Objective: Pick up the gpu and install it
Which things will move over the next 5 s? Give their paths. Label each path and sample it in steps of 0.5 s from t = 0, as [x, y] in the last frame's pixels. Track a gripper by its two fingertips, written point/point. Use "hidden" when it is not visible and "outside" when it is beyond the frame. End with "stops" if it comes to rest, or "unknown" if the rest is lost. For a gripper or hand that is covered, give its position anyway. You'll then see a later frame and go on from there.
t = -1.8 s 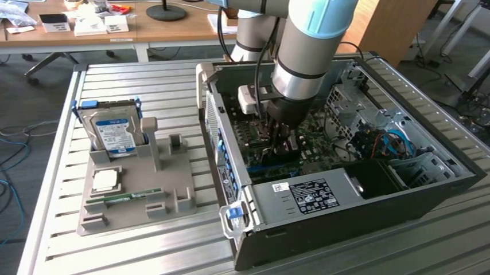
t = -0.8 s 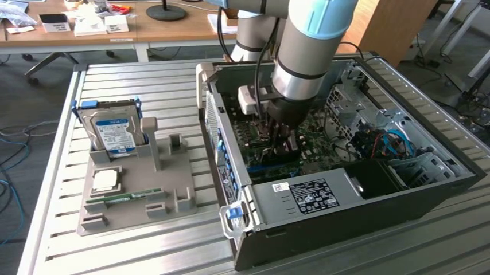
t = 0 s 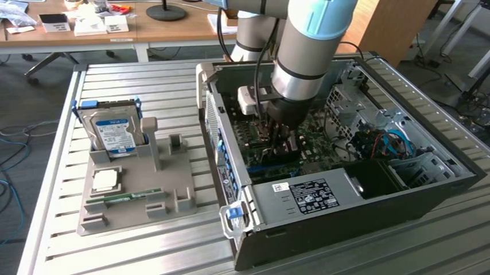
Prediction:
gripper: [273, 147]/[276, 153] [273, 147]/[275, 154] [273, 147]/[275, 154] [273, 147]/[275, 154] [273, 147]/[275, 154] [273, 147]/[276, 155] [272, 146]/[276, 155] [273, 144]/[276, 154] [274, 140]/[277, 150] [275, 134]/[279, 144] [277, 128]/[281, 138]

